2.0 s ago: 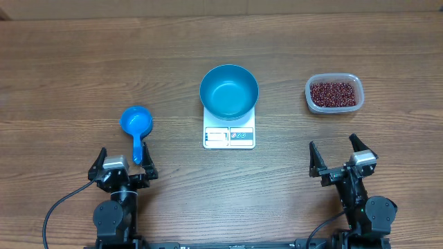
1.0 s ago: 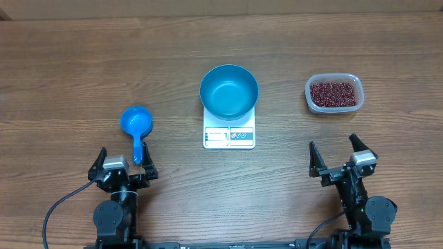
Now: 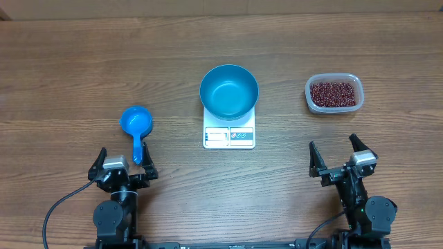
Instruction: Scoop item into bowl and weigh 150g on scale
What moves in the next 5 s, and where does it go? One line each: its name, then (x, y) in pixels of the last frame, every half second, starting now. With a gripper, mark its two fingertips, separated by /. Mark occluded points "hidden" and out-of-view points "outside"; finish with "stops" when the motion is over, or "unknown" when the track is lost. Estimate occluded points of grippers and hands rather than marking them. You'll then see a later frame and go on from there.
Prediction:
robot's left gripper: (107, 149)/(144, 144) (107, 149)/(144, 144) (107, 149)/(144, 144) (107, 149)/(144, 144) (108, 149)/(145, 144) (108, 149)/(145, 144) (109, 154)/(146, 150) (102, 151)/(142, 146) (98, 139)/(139, 134) (107, 138)/(146, 133) (121, 143)/(148, 139)

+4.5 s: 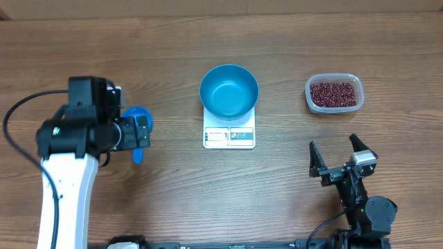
robot's left gripper: (107, 138)/(146, 133) (121, 143)/(148, 139) (121, 138)/(155, 133) (125, 138)/(158, 133) (124, 139)/(156, 135) (123, 138)/(156, 134) (123, 138)/(156, 133) (123, 138)/(156, 133) (124, 138)/(156, 133) (127, 138)/(152, 134) (127, 143)/(154, 138)

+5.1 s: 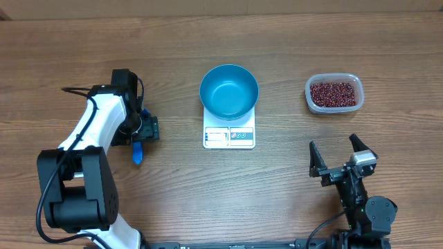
blue plastic scoop: (136, 129) (136, 129) (137, 128) (138, 127) (139, 127) (139, 126) (138, 122) (132, 102) (130, 69) (177, 69) (221, 79)
robot's left gripper: (127, 143)/(154, 138) (132, 140)/(149, 137) (134, 140)/(147, 138) (135, 140)/(146, 138) (138, 139)/(143, 138) (139, 139)/(142, 138) (138, 139)/(142, 138) (131, 115)/(135, 114) (132, 81)/(136, 80) (180, 82)/(184, 80) (235, 86)/(239, 83)

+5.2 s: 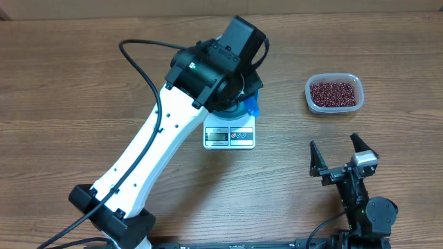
blue plastic scoop: (238, 82) (241, 90) (247, 96) (257, 100) (272, 107) (276, 110) (279, 111) (282, 112) stops
robot's left gripper: (242, 90)/(246, 88) (247, 94)/(250, 90) (247, 95)/(249, 90) (260, 103)/(262, 98) (274, 111)/(276, 107) (274, 113)/(276, 108) (278, 113)/(280, 109) (282, 114)/(285, 109) (285, 117)/(287, 112) stops
robot's right gripper: (313, 142)/(351, 133) (310, 143)/(339, 133) (311, 133)/(335, 126) (299, 122)/(305, 117) (291, 119)/(296, 123) (290, 123)/(295, 122) stops

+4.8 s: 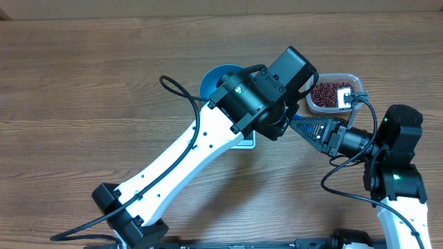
blue plastic scoop: (284, 113) (284, 114) (286, 114) (287, 114) (288, 115) (288, 115) (288, 115) (288, 115) (287, 114) (287, 107) (293, 101)
robot's left gripper: (284, 117)/(287, 112) (285, 117)/(287, 112) (285, 116)/(288, 112) (288, 116)/(290, 112) (288, 116)/(291, 112) (288, 116)/(291, 112) (288, 116)/(291, 111) (279, 133)/(302, 97) (277, 130)/(300, 94) (245, 115)/(269, 78) (221, 101)/(259, 78)
robot's right gripper: (291, 123)/(293, 121) (292, 122)/(293, 120) (292, 121)/(293, 120) (292, 120)/(293, 120) (293, 120)/(293, 120) (293, 119)/(293, 119) (293, 119)/(294, 119) (293, 119)/(293, 119) (293, 119)/(293, 119) (296, 116)/(296, 116) (304, 114)/(304, 114)

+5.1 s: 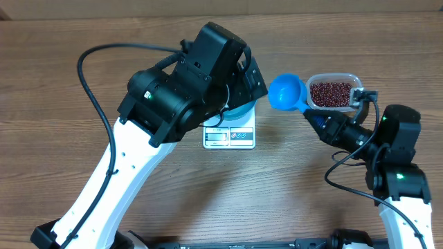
blue plastic scoop: (295, 100) (343, 107) (364, 91) (367, 86) (366, 82) (354, 83) (353, 90) (351, 91) (350, 91) (343, 90) (342, 90)
robot's left gripper: (218, 99)/(260, 82) (214, 91)/(258, 97) stops
robot's right gripper: (308, 112)/(308, 112) (346, 115)/(346, 115) (363, 95)/(363, 95) (377, 79)/(377, 79) (362, 83)/(362, 83) (354, 82)/(355, 82) (352, 90)/(352, 90) (352, 91)/(352, 91) (355, 91)/(355, 91) (345, 87)/(345, 87) (348, 88)/(348, 88)

